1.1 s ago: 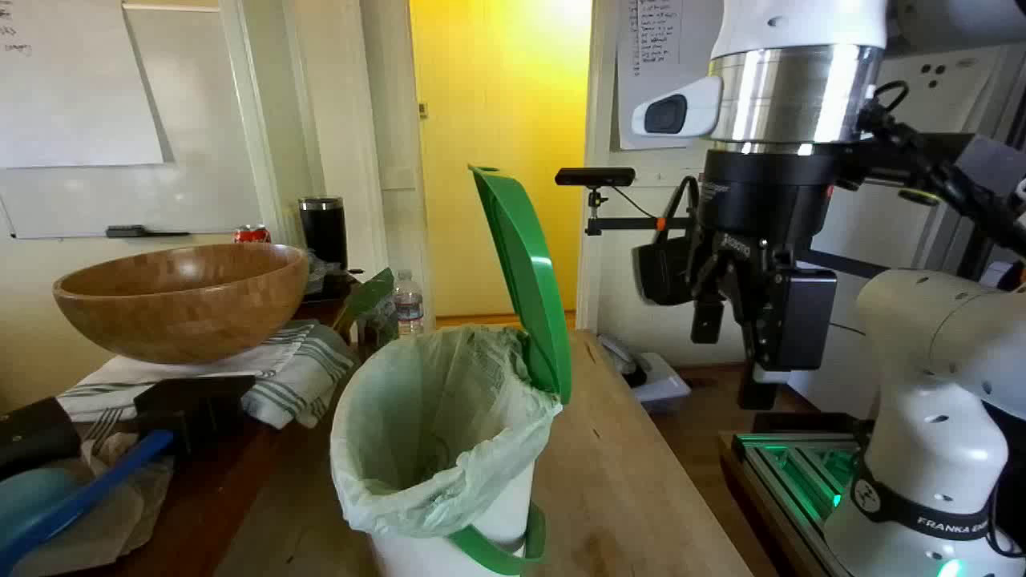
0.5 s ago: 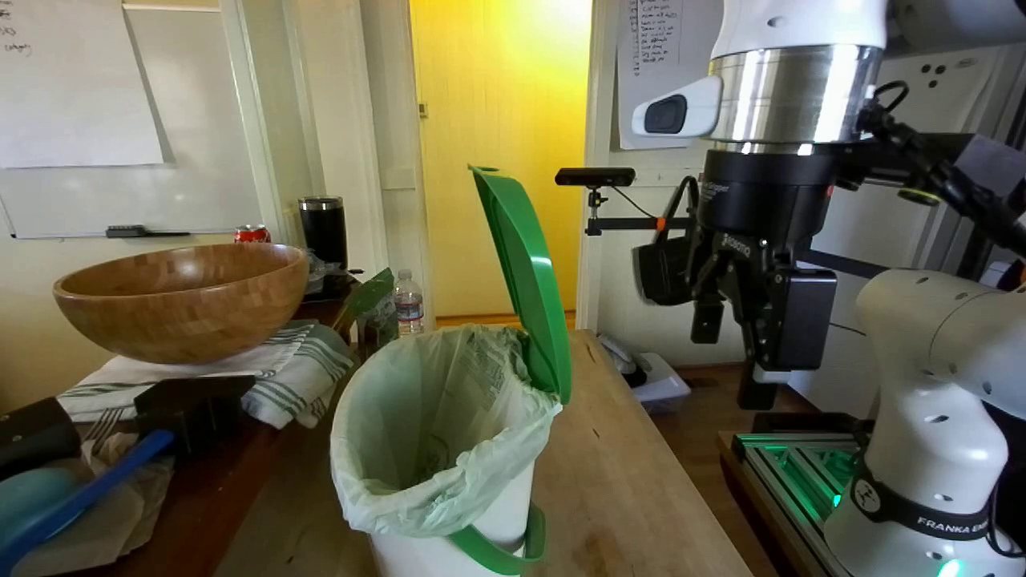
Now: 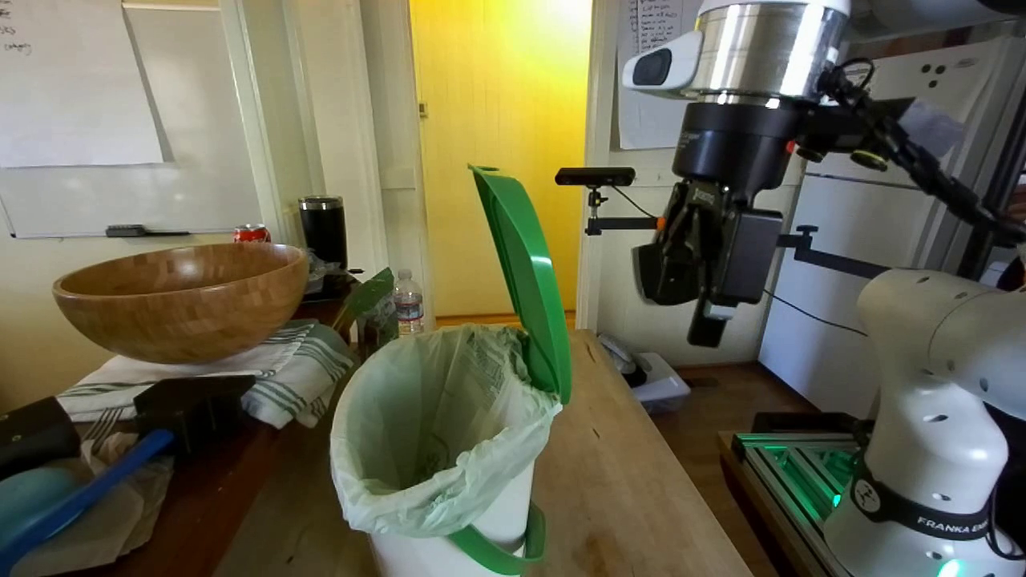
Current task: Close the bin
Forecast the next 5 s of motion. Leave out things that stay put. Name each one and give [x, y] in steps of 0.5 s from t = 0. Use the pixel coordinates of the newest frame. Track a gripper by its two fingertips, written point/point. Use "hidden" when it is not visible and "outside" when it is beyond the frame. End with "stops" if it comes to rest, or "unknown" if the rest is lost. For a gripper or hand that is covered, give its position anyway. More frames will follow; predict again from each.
green bin lid: [526, 279] [526, 279] [526, 279] [526, 279] [526, 279] [522, 279] [512, 281] [487, 309] [436, 414] stops
black robot gripper: [662, 288]/[704, 343] [603, 247]/[638, 291] [587, 242]/[619, 282] [574, 222]/[596, 258] [557, 207]/[574, 238] [538, 202]/[550, 232] [520, 207]/[529, 239] [509, 224]/[517, 258] [501, 240]/[509, 279] [503, 239]/[511, 276] [538, 238]/[545, 274]

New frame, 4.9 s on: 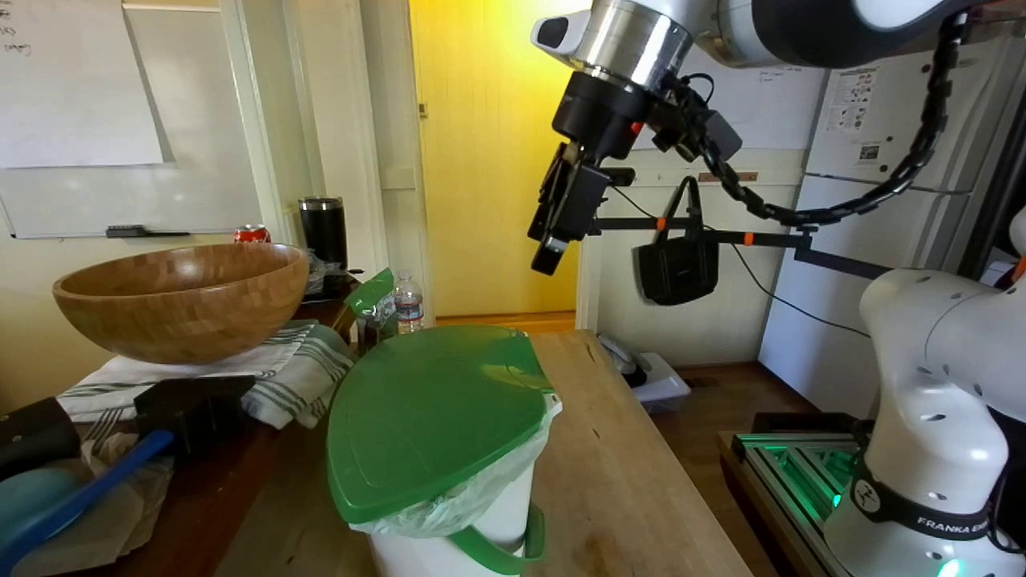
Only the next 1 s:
black robot gripper: [535, 237]/[542, 272] [556, 245]/[567, 280] [556, 245]/[567, 280]

